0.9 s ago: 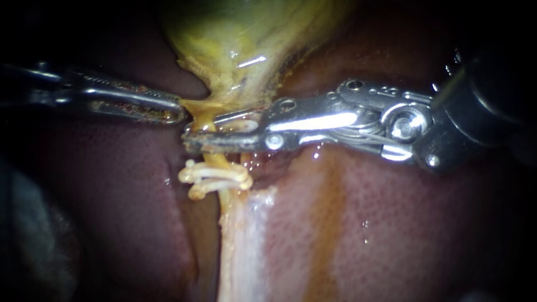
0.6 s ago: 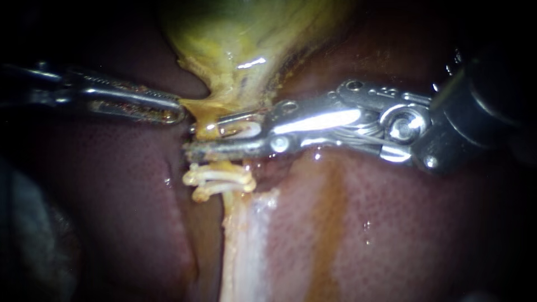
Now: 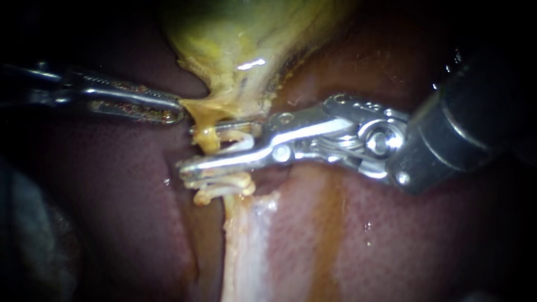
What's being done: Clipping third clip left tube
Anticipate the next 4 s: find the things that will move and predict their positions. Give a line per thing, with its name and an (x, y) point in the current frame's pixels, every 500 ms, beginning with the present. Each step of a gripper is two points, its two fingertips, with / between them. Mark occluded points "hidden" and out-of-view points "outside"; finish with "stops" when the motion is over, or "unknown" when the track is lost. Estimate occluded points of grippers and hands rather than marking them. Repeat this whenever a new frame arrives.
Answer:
white plastic clip: (220, 150) (227, 163) (216, 157) (214, 144) (211, 130) (203, 130) (190, 135) (185, 133) (187, 126)
yellowish duct tube: (218, 171) (221, 175) (220, 175) (217, 168) (215, 160) (211, 158) (208, 160) (207, 160) (211, 158)
right gripper: (190, 131)/(179, 173) (202, 146)/(190, 187) (191, 141)/(179, 178) (182, 130)/(171, 165) (173, 118)/(164, 151) (162, 117)/(154, 149) (150, 120)/(143, 152) (145, 124)/(138, 148) (146, 125)/(144, 136)

